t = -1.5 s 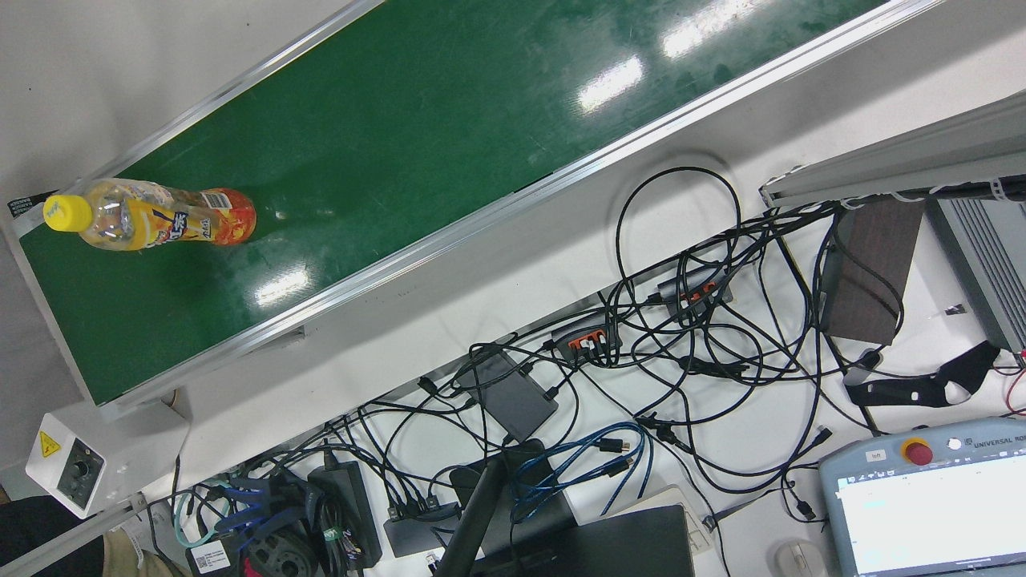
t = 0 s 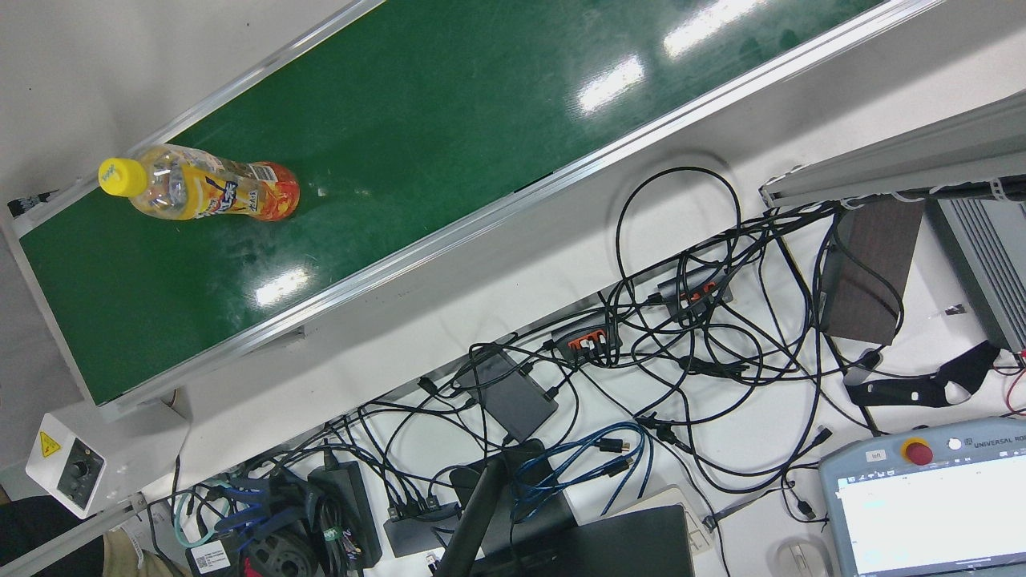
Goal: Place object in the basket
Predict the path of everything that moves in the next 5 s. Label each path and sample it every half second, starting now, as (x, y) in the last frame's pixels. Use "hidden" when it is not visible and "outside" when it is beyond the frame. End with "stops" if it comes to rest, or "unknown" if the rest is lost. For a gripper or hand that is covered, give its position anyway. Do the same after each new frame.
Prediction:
iced tea bottle with yellow cap: (202, 184) (219, 174) (236, 164) (254, 153) (272, 142) (289, 131) (308, 120) (328, 108) (347, 97) (367, 85) (387, 73)

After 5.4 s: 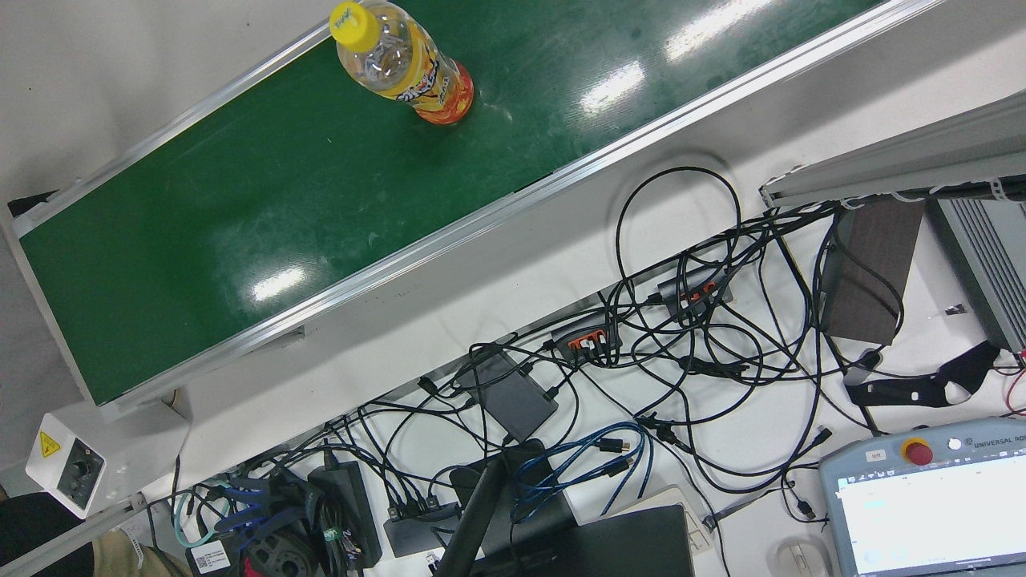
iced tea bottle with yellow cap: (402, 62) (424, 52) (446, 39) (467, 27) (488, 15) (510, 7) (533, 4) (556, 2) (579, 0) (601, 0) (612, 0)

